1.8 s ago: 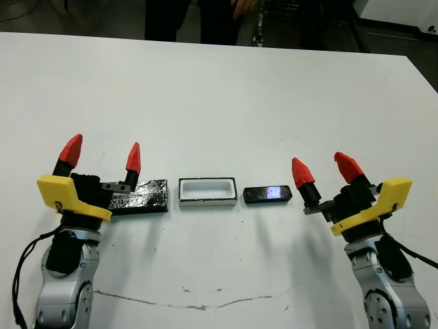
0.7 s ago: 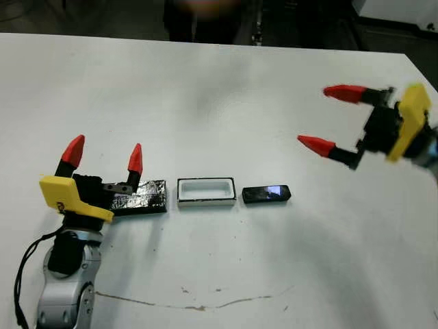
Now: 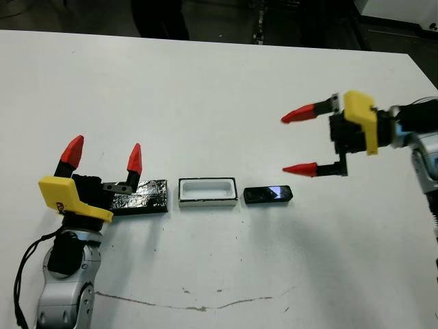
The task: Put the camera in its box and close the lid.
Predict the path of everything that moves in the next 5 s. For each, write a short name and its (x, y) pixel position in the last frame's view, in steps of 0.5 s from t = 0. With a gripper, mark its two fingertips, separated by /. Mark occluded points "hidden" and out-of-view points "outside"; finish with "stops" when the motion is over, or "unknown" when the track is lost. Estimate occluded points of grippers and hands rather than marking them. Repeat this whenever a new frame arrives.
small black camera: (268, 195) (268, 195) (268, 195) (268, 195) (268, 195) (269, 177) (261, 152) (224, 159) (207, 174) (204, 182) (207, 184)
right gripper: (282, 169)/(281, 121) (266, 191)/(259, 145) (264, 206)/(256, 164) (262, 211)/(256, 177) (260, 207)/(257, 184) (260, 186)/(259, 169) (251, 163)/(253, 145) (214, 169)/(215, 152) (197, 184)/(198, 167) (194, 192)/(196, 175) (198, 193)/(199, 177)

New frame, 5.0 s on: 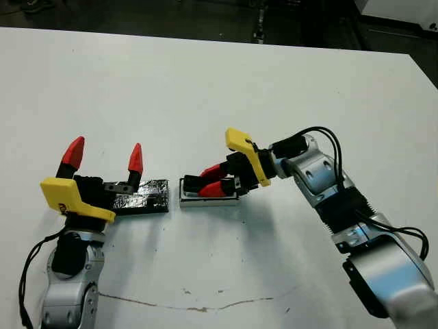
left gripper: (83, 136)/(139, 143) (83, 136)/(139, 143) (83, 137)/(139, 143) (83, 137)/(139, 143) (87, 129)/(138, 146) (92, 115)/(136, 151) (104, 112)/(130, 165) (130, 136)/(130, 193) (145, 149)/(139, 205) (150, 160)/(141, 213) (152, 166)/(143, 216)
right gripper: (198, 193)/(199, 177) (201, 194)/(202, 177) (212, 192)/(209, 163) (222, 189)/(216, 149) (247, 181)/(245, 145) (281, 168)/(288, 149) (311, 157)/(323, 153) (315, 157)/(320, 154) (311, 158)/(316, 155) stops

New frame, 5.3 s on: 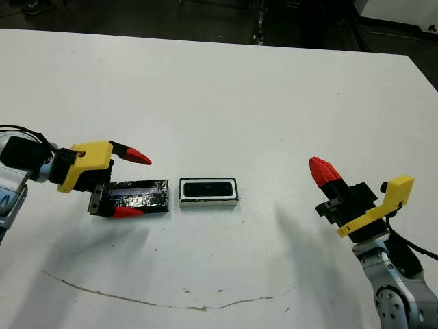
left gripper: (151, 163)/(144, 213) (148, 171)/(146, 210) (148, 182)/(146, 202) (148, 186)/(146, 190) (151, 167)/(149, 175) (145, 151)/(140, 178) (153, 164)/(144, 203) (151, 169)/(141, 214) (152, 174)/(141, 219) (153, 178)/(142, 222) (153, 181)/(143, 225)
right gripper: (309, 159)/(313, 157) (308, 160)/(312, 158) (308, 160)/(312, 158) (309, 160)/(313, 158) (309, 161)/(313, 158) (308, 161)/(312, 159) (306, 163)/(310, 160) (304, 163)/(308, 160) (303, 164)/(307, 162) stops

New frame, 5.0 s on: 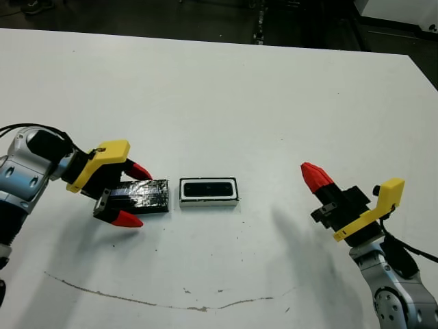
glossy black box lid: (134, 197) (134, 197) (134, 196) (134, 185) (143, 170) (161, 172) (179, 175) (187, 180) (197, 182) (203, 183) (208, 186)
left gripper: (153, 181)/(143, 225) (151, 174)/(151, 215) (153, 179)/(152, 211) (151, 170)/(153, 198) (157, 153)/(164, 179) (174, 155)/(181, 182) (191, 156)/(199, 185) (198, 161)/(208, 189) (208, 164)/(218, 190) (214, 166)/(223, 192) (220, 170)/(226, 197)

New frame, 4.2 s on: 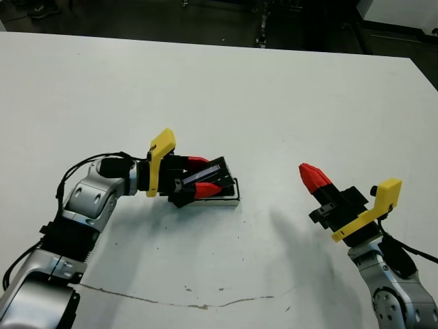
glossy black box lid: (201, 182) (205, 185) (209, 188) (213, 190) (212, 191) (210, 192) stops
left gripper: (211, 163)/(222, 189) (216, 167)/(225, 194) (222, 171)/(228, 199) (226, 175)/(230, 203) (227, 175)/(231, 205) (229, 166)/(233, 206) (222, 163)/(231, 206) (190, 169)/(206, 209) (144, 151)/(172, 185) (136, 136)/(167, 159) (183, 140)/(202, 147)

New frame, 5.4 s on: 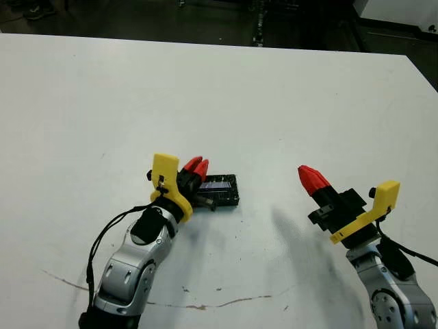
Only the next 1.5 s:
left gripper: (201, 156)/(207, 160) (184, 145)/(190, 148) (167, 134)/(172, 136) (153, 125)/(157, 126)

